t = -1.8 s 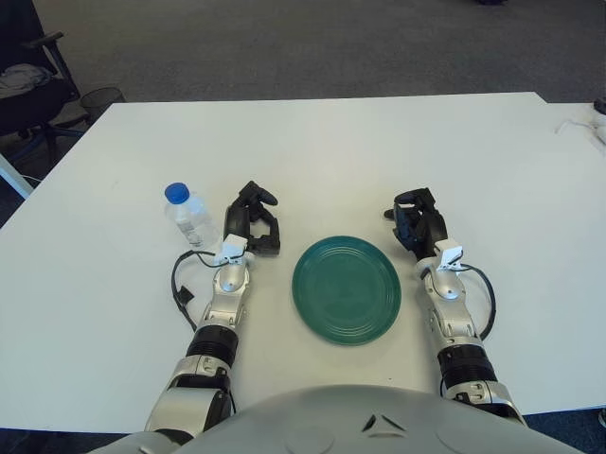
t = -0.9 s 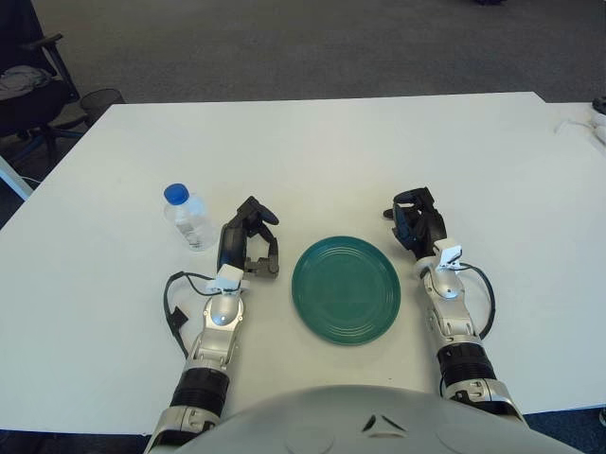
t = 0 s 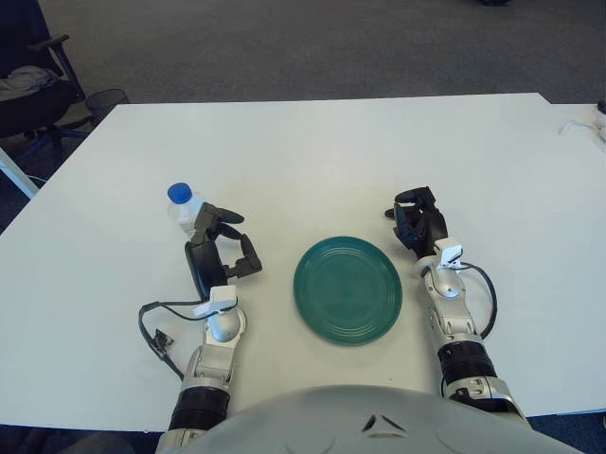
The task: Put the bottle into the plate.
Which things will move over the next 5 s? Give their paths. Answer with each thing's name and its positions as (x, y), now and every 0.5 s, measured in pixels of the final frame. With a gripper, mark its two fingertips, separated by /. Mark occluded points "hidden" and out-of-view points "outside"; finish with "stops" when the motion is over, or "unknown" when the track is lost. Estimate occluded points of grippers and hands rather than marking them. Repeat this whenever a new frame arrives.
clear plastic bottle with blue cap: (193, 218) (177, 214) (175, 215) (175, 215) (177, 215) (177, 215) (177, 215) (177, 215) (178, 211) stops
left gripper: (242, 236)/(243, 219) (225, 218)/(222, 203) (240, 205)/(225, 197) (245, 202)/(233, 197) (248, 202)/(242, 198) (241, 200)/(211, 191) (232, 196)/(169, 182) (223, 193)/(128, 173) (224, 189)/(117, 172) (215, 187)/(107, 179) (203, 189)/(98, 191)

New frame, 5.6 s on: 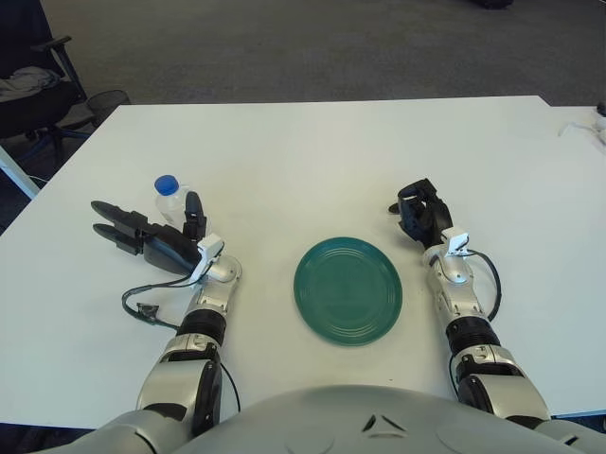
clear plastic bottle with blue cap: (178, 208) (178, 208) (178, 208) (180, 205) (175, 203) (169, 202) (163, 201) (157, 200) (149, 198) (143, 195) (136, 192)
left gripper: (191, 191)/(92, 202) (195, 189)/(98, 196) (200, 187)/(110, 188) (205, 186)/(118, 183) (197, 186)/(111, 188) (186, 186)/(100, 196) (180, 186)/(94, 197) (175, 186)/(88, 199) (170, 188)/(86, 190) (168, 190)/(101, 184) (160, 189)/(98, 185)

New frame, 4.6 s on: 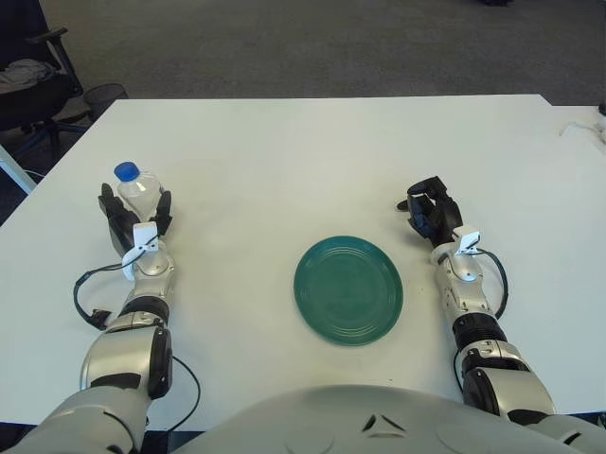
clear plastic bottle with blue cap: (142, 194) (134, 192) (131, 191) (128, 191) (128, 190) (134, 181) (139, 176) (148, 176) (156, 176) (165, 176) (176, 176)
left gripper: (168, 191)/(104, 184) (158, 188)/(97, 185) (154, 187)/(94, 187) (151, 187)/(89, 189) (154, 188)/(97, 182) (157, 176)/(102, 161) (162, 175)/(113, 156) (169, 179)/(124, 159) (176, 184)/(135, 162) (184, 186)/(149, 163) (193, 184)/(165, 160)

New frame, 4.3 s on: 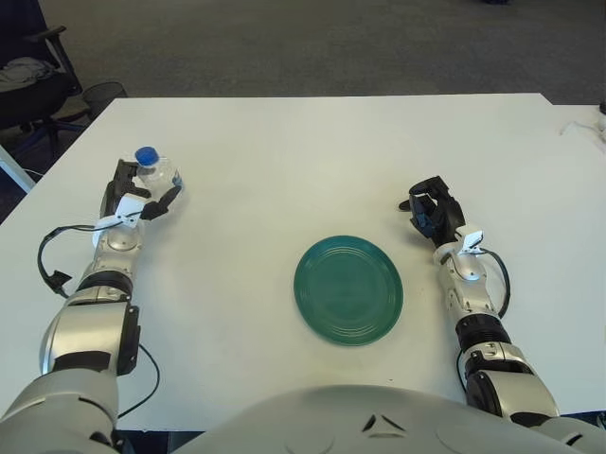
clear plastic bottle with blue cap: (161, 176) (171, 176) (182, 177) (190, 177) (195, 161) (220, 140) (255, 151) (282, 172) (309, 194) (327, 211) (333, 222)
left gripper: (180, 186)/(142, 164) (189, 185)/(159, 161) (198, 184)/(175, 159) (205, 182)/(188, 157) (210, 170)/(193, 141) (232, 158)/(219, 120) (260, 176)/(259, 130) (279, 197)/(289, 155) (298, 217)/(320, 179) (311, 233)/(342, 198) (316, 241)/(349, 209)

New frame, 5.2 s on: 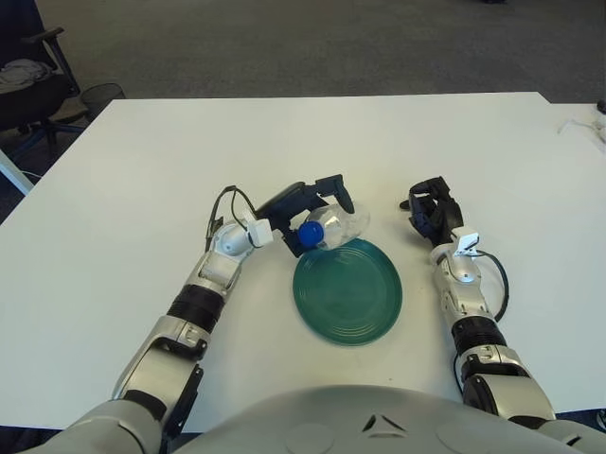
clear plastic bottle with blue cap: (335, 226) (335, 239) (334, 253) (334, 259) (333, 253) (334, 242) (337, 239) (330, 242) stops
green plate: (347, 290) (347, 290) (347, 290) (347, 290) (346, 282) (346, 276) stops
left gripper: (318, 244)/(352, 213) (313, 257)/(353, 229) (309, 269)/(355, 246) (309, 273)/(357, 254) (311, 269)/(354, 249) (313, 261)/(352, 232) (332, 261)/(356, 215) (318, 270)/(365, 203) (315, 274)/(365, 195) (312, 268)/(361, 188) (309, 265)/(356, 183)

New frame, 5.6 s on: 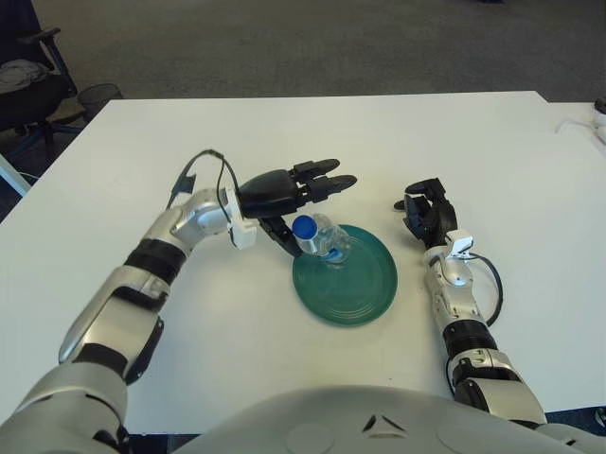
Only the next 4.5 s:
clear plastic bottle with blue cap: (324, 238) (314, 248) (305, 258) (302, 264) (308, 263) (314, 263) stops
left gripper: (299, 255)/(357, 179) (291, 246)/(363, 182) (283, 236)/(369, 185) (278, 230)/(371, 187) (278, 230)/(370, 186) (277, 231)/(368, 186) (286, 220)/(364, 160) (298, 208)/(359, 127) (285, 181)/(323, 116) (257, 144)/(268, 119)
right gripper: (407, 196)/(405, 191) (402, 194)/(402, 190) (398, 193)/(398, 188) (394, 192)/(394, 188) (391, 193)/(391, 188) stops

